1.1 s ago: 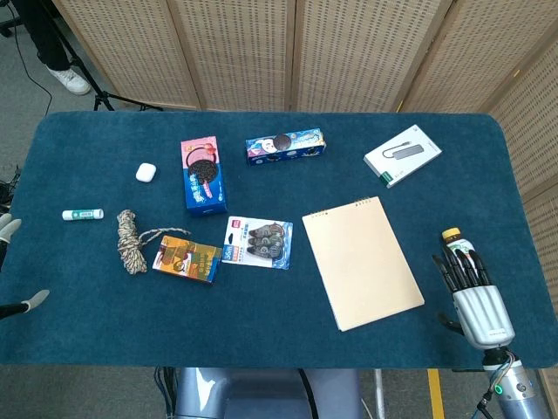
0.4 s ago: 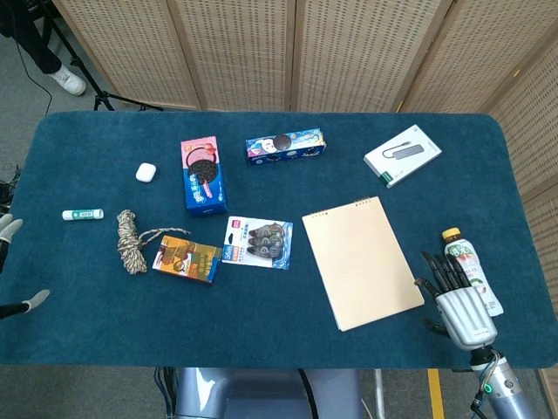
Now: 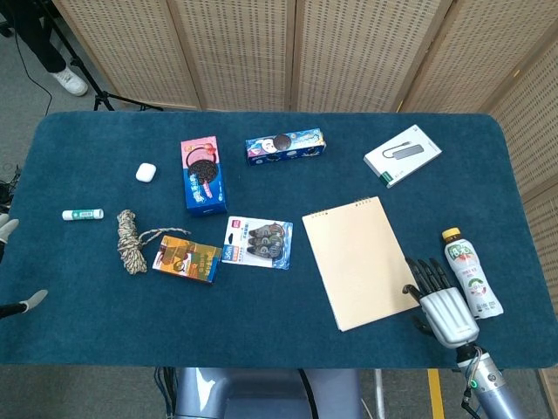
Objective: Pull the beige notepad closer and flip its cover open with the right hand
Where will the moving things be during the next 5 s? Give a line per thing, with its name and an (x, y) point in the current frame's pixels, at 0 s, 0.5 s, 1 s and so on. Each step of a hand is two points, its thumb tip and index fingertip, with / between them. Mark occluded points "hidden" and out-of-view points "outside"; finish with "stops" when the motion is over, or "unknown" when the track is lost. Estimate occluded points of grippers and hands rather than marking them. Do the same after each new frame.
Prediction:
beige spiral notepad: (362, 263) (362, 263) (362, 263) (360, 261) (357, 256) (351, 249) (344, 240) (340, 234) (341, 234) (345, 243) (353, 264)
right robot hand: (414, 319)/(404, 291) (409, 313)/(398, 292) (407, 313)/(397, 295) (399, 312)/(391, 290) (395, 305)/(389, 283) (390, 293)/(386, 272) (382, 283)/(377, 264) (378, 274)/(371, 258) (378, 272)/(373, 263) (380, 284)/(375, 274) (385, 310)/(378, 302)

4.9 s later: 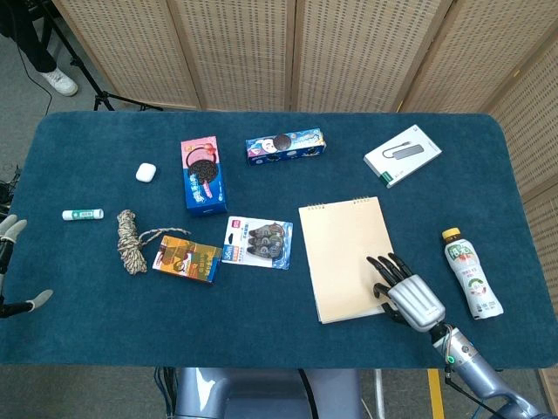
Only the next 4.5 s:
beige spiral notepad: (351, 259) (361, 283) (368, 300) (371, 318) (369, 325) (369, 322) (371, 306) (378, 279) (378, 276) (378, 275)
right robot hand: (384, 305)/(377, 296) (392, 333)/(385, 325) (396, 355)/(387, 348) (390, 378)/(381, 371) (379, 368)/(371, 363) (375, 308)/(368, 304) (388, 222)/(383, 218) (412, 175)/(413, 164) (422, 175)/(444, 126) (433, 217)/(444, 158)

